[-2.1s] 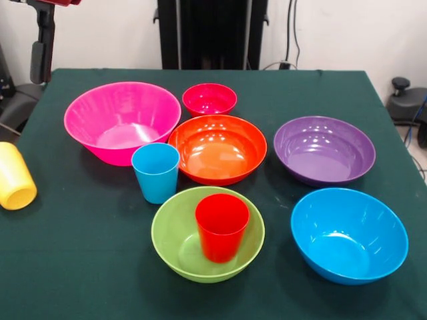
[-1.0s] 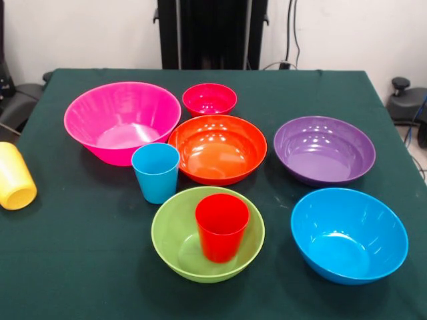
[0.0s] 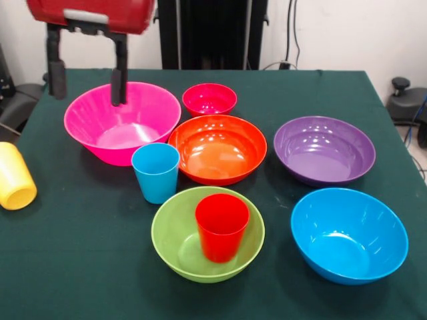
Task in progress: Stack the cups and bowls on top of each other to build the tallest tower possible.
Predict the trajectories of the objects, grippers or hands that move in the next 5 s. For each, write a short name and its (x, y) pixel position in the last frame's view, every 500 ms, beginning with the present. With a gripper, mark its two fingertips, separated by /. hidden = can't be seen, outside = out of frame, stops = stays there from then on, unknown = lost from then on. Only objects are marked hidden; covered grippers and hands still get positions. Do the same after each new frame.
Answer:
gripper: (114, 106)/(71, 100) (127, 121)/(87, 116) (129, 134)/(91, 130) (131, 144)/(95, 141) (132, 150)/(97, 153) (158, 153)/(127, 161) (184, 131)/(156, 142) (188, 127)/(161, 140) (175, 129)/(148, 141) (160, 111)/(132, 124) (148, 97)/(122, 109)

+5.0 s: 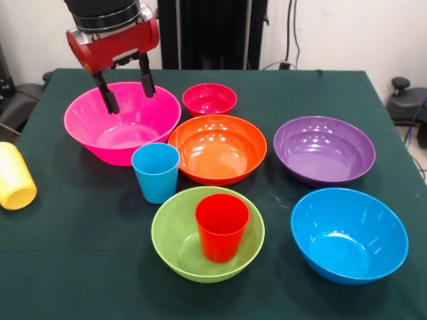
gripper: (148, 97)/(122, 109) (146, 98)/(121, 110) (131, 91)/(105, 103) (88, 101)/(60, 111) (73, 117)/(45, 127) (83, 144)/(57, 154) (94, 160)/(70, 170) (98, 162)/(74, 172) (87, 148)/(62, 158) (83, 140)/(56, 149) (94, 139)/(68, 149)

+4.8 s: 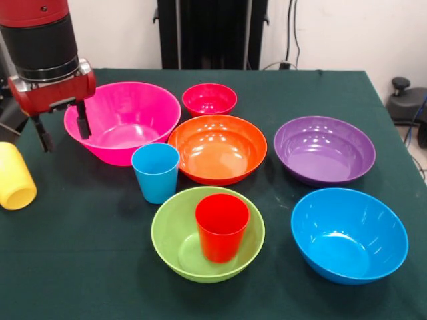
gripper: (86, 139)/(60, 149) (100, 139)/(75, 150) (113, 141)/(89, 152) (111, 143)/(87, 154) (115, 152)/(93, 163) (119, 158)/(97, 168) (118, 158)/(97, 168) (116, 156)/(95, 167) (110, 153)/(88, 163) (110, 153)/(88, 163) (116, 149)/(94, 160)

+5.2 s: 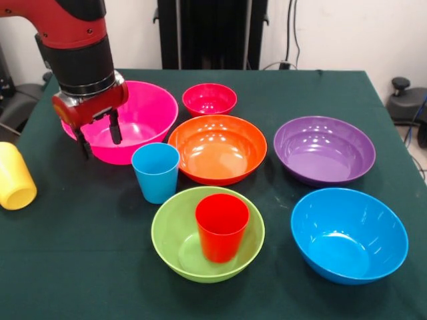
large pink bowl: (119, 122) (119, 122) (119, 122) (119, 122) (112, 124) (123, 119) (125, 121) (83, 123) (75, 130) stops
blue cup: (156, 172) (156, 172) (156, 172) (156, 172) (156, 172) (175, 176) stops
shallow orange bowl: (218, 149) (218, 149) (218, 149) (218, 149) (218, 149) (227, 148) (230, 147) stops
gripper: (118, 144)/(98, 156) (120, 142)/(103, 155) (123, 143)/(107, 157) (127, 144)/(111, 158) (147, 148)/(132, 163) (178, 155)/(166, 171) (182, 158)/(171, 174) (174, 149)/(162, 165) (142, 109)/(126, 124) (112, 85)/(91, 98) (106, 81)/(86, 94)

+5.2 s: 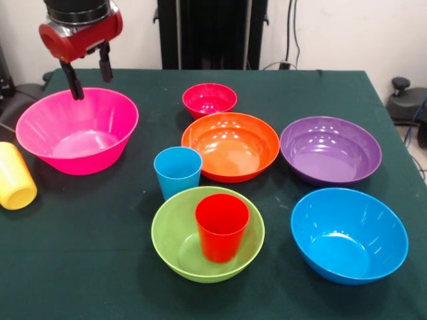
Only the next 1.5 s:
gripper: (108, 83)/(88, 96) (117, 113)/(91, 120) (120, 124)/(93, 130) (135, 134)/(109, 140)

